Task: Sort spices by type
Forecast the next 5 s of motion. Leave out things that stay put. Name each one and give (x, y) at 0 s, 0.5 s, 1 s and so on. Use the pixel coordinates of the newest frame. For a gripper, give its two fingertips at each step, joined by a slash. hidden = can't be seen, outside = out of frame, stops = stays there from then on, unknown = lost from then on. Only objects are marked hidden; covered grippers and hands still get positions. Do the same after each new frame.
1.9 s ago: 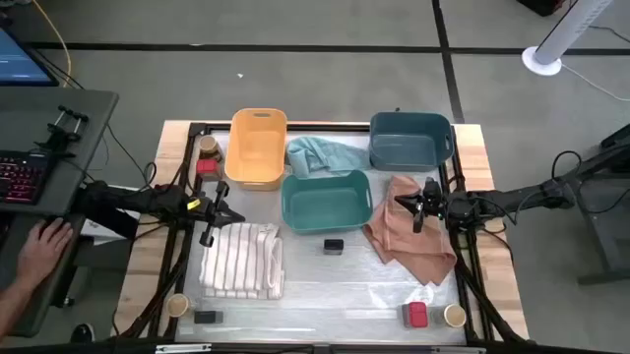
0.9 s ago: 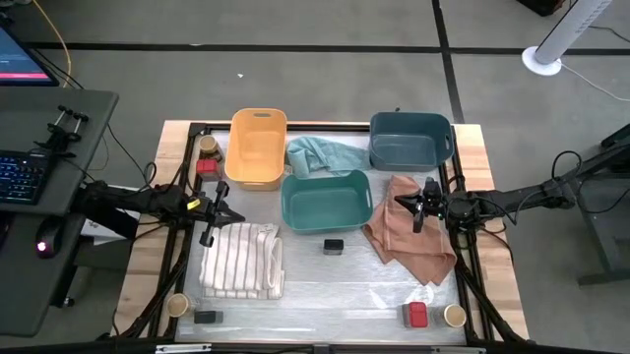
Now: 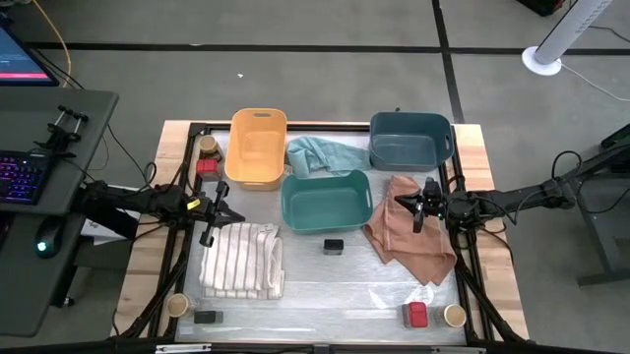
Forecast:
robot's right gripper: (394, 198)/(394, 198) (394, 198)/(394, 198) (397, 184)/(397, 184) (405, 169)/(405, 169) (389, 184)/(391, 182) (423, 262)/(433, 245) (459, 313)/(469, 293) (454, 322)/(466, 302) (454, 323)/(465, 303) (451, 326)/(464, 307) (450, 328)/(463, 309)

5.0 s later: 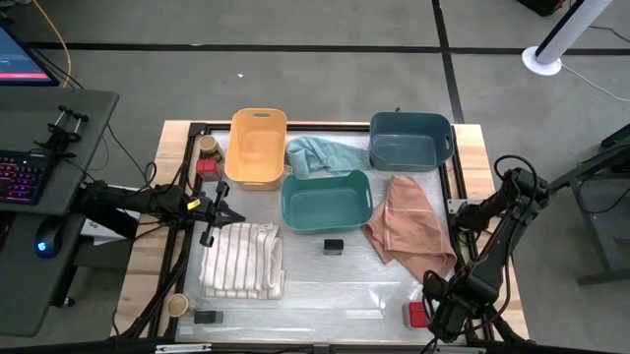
robot's right gripper: (450, 328)/(463, 309) (449, 330)/(466, 306) (446, 327)/(462, 305) (449, 330)/(464, 307) (447, 330)/(462, 308) (453, 329)/(465, 312) (397, 253)/(411, 242) (401, 138)/(420, 135) (420, 137)/(437, 136) (417, 141)/(434, 139) (411, 134)/(433, 132)

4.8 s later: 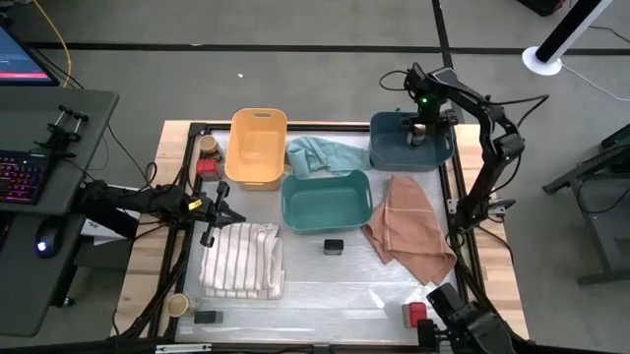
robot's left gripper: (246, 220)/(246, 221) (246, 220)/(246, 221) (246, 220)/(246, 221) (227, 204)/(227, 204) (230, 181)/(230, 181) (235, 255)/(232, 265) (196, 292)/(193, 311) (185, 299)/(179, 320) (188, 294)/(181, 317) (188, 293)/(180, 322) (183, 292)/(177, 320)
robot's right gripper: (413, 135)/(434, 134) (407, 126)/(430, 123) (336, 124)/(354, 119) (339, 183)/(352, 174) (386, 205)/(386, 205) (376, 216)/(377, 215) (366, 219)/(368, 216) (360, 209)/(363, 205) stops

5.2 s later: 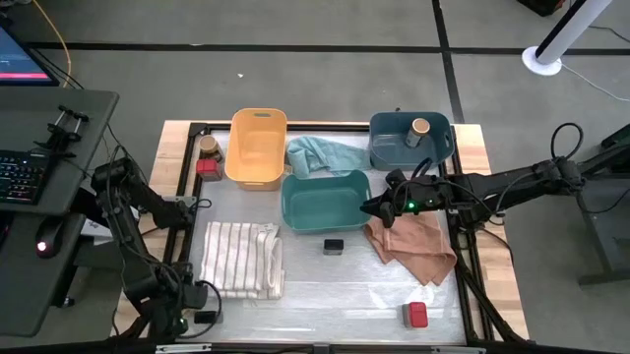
spice jar with tan lid: hidden hidden hidden (222, 244) (302, 182) (353, 149) (362, 133) (357, 133) (353, 136) (352, 140) (351, 142)
robot's left gripper: (186, 292)/(179, 319) (182, 294)/(178, 319) (175, 284)/(175, 302) (210, 233)/(218, 248) (292, 172)/(297, 188) (349, 139)/(355, 153) (352, 123)/(357, 137) (347, 128)/(350, 143) (346, 129)/(348, 144) (347, 130)/(348, 145) (350, 133)/(350, 149)
robot's right gripper: (360, 209)/(363, 204) (360, 209)/(363, 204) (357, 208)/(359, 204) (360, 190)/(357, 184) (383, 150)/(380, 141) (387, 118)/(394, 113) (386, 132)/(394, 125) (371, 142)/(380, 123) (363, 139)/(371, 119) (361, 147)/(367, 126) (358, 156)/(366, 130)

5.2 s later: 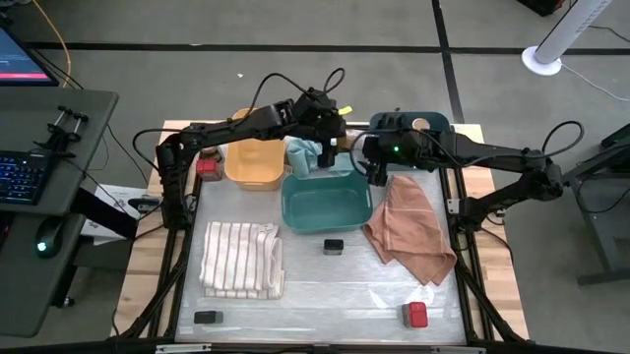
spice jar with tan lid: (350, 142) (350, 143) (351, 147) (351, 147) (351, 146) (352, 145) (356, 143) (376, 135) (396, 128) stops
robot's left gripper: (349, 131)/(349, 148) (350, 133)/(348, 150) (353, 140)/(350, 157) (353, 138)/(350, 155) (354, 136)/(350, 154) (353, 135)/(350, 153) (351, 126)/(349, 148) (334, 119)/(332, 142) (305, 131)/(308, 148) (294, 126)/(302, 140) (290, 123)/(299, 139)
robot's right gripper: (358, 161)/(364, 134) (358, 161)/(365, 135) (358, 159)/(364, 133) (356, 165)/(359, 139) (353, 162)/(356, 136) (354, 156)/(356, 137) (355, 153)/(358, 134) (373, 150)/(378, 133) (389, 136)/(402, 127) (385, 123)/(401, 122) (387, 129)/(402, 129)

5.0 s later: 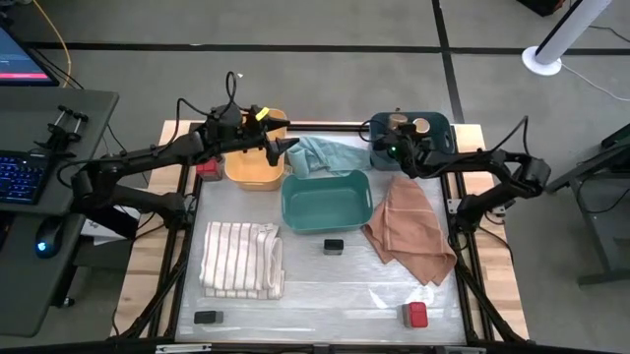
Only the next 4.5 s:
spice jar with tan lid: (396, 127) (395, 132) hidden (391, 143) (391, 143) (390, 145) hidden hidden (388, 141) (388, 141)
robot's right gripper: (387, 129)/(402, 129) (385, 132)/(403, 132) (384, 131)/(403, 129) (386, 122)/(405, 119) (386, 140)/(387, 140) (378, 142)/(378, 142) (386, 148)/(386, 148) (395, 139)/(395, 139) (402, 131)/(402, 131) (400, 135)/(400, 135)

